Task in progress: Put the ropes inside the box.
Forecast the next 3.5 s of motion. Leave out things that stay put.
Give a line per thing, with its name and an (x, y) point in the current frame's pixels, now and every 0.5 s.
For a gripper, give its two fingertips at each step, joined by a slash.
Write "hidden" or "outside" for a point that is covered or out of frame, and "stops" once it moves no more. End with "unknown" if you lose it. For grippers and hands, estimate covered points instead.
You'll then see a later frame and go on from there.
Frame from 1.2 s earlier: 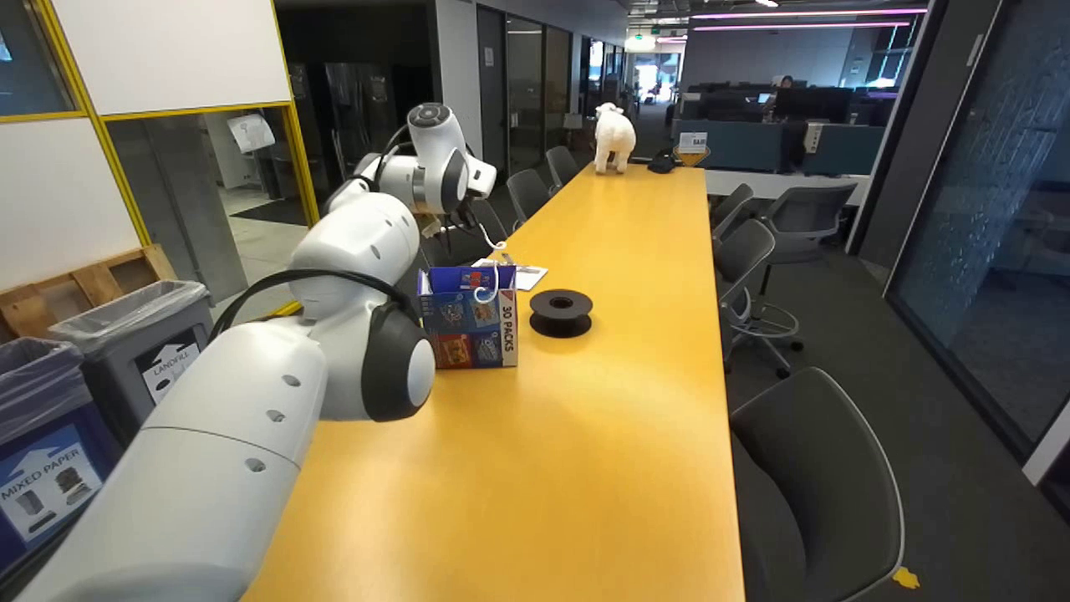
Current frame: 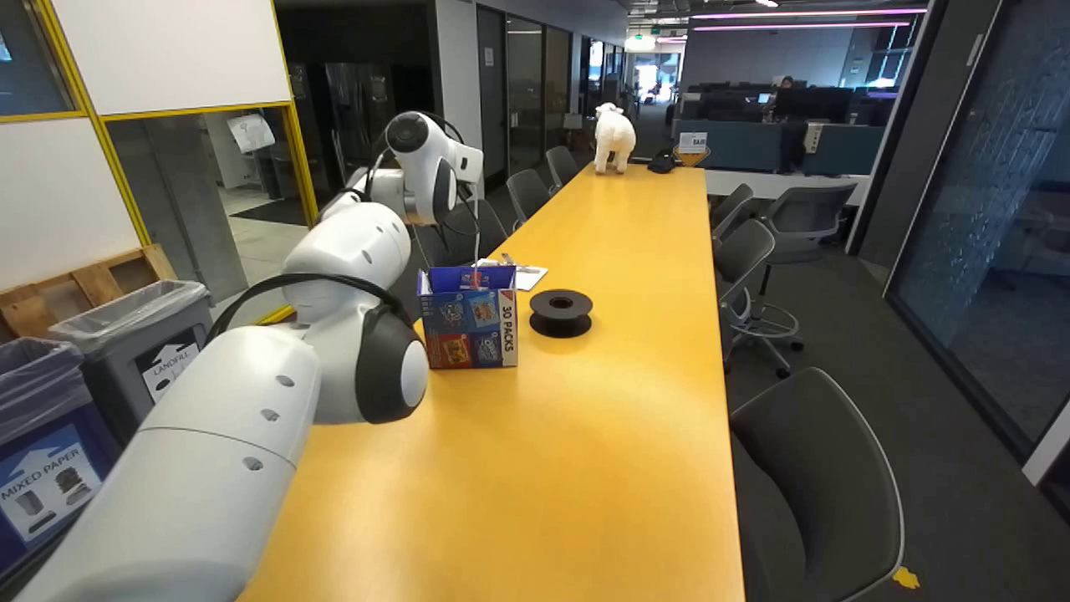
gripper: (463, 184)/(462, 183) (463, 228)/(463, 227) (469, 272)/(468, 271) (469, 283)/(467, 280) (479, 288)/(465, 271) (494, 277)/(469, 261) (510, 300)/(477, 293) (522, 314)/(484, 311)

